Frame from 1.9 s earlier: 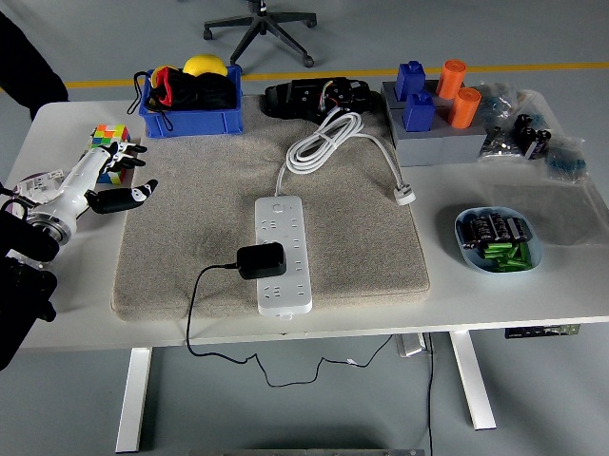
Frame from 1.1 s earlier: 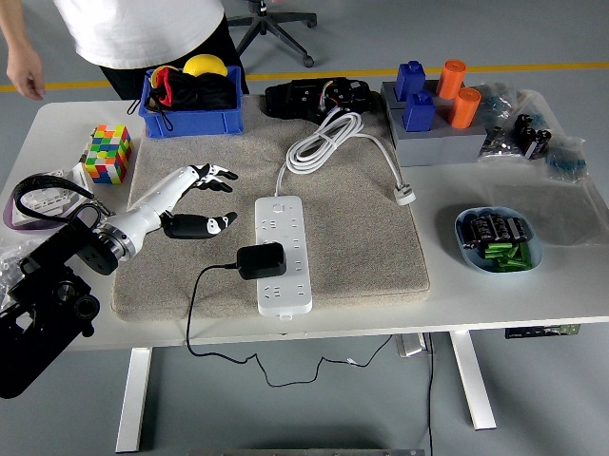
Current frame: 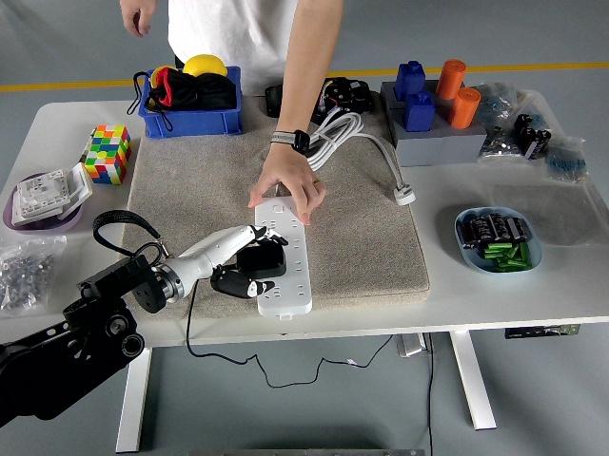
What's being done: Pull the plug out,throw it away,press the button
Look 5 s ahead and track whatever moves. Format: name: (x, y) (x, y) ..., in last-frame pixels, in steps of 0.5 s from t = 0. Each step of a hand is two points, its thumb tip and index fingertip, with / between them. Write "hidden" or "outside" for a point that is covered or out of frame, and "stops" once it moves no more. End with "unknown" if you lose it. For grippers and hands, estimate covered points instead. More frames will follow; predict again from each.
black power adapter plug: (261, 260) (259, 261) (262, 257) (265, 239) (229, 208) (216, 222) (209, 229) (205, 231) stops
white and black robot hand: (273, 284)/(287, 243) (271, 279)/(285, 247) (275, 276)/(287, 242) (279, 257)/(289, 222) (245, 222)/(250, 189) (230, 237)/(236, 205) (233, 235)/(240, 197) (257, 221)/(266, 174) (268, 208)/(280, 193) (269, 211)/(282, 208) (268, 213)/(281, 211)
human hand on the left: (144, 33)/(140, 36) (136, 36)/(132, 40) (141, 41)/(137, 45) (141, 41)/(138, 46) (146, 43)/(141, 47) (146, 48)/(141, 51) (148, 50)/(145, 54) stops
human hand on the right: (251, 205)/(305, 223) (250, 206)/(305, 225) (251, 206)/(306, 224) (253, 203)/(306, 224) (269, 194)/(306, 211) stops

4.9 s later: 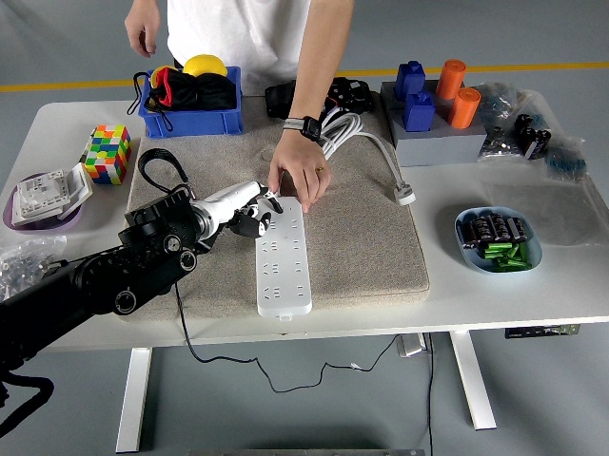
white and black robot hand: (268, 214)/(282, 212) (265, 212)/(278, 210) (260, 183)/(272, 179) (244, 160)/(253, 149) (187, 158)/(179, 129) (138, 152)/(118, 140) (121, 157)/(101, 133) (118, 155)/(98, 130) (122, 155)/(102, 130) (125, 162)/(107, 136) (126, 155)/(108, 128)
human hand on the left: (152, 51)/(147, 56) (149, 51)/(146, 56) (146, 39)/(142, 43) (119, 25)/(116, 29) (26, 12)/(21, 14) outside outside outside outside outside outside
human hand on the right: (271, 195)/(305, 212) (270, 195)/(304, 212) (267, 188)/(306, 207) (255, 152)/(292, 168) (221, 32)/(230, 28) outside outside outside outside outside outside

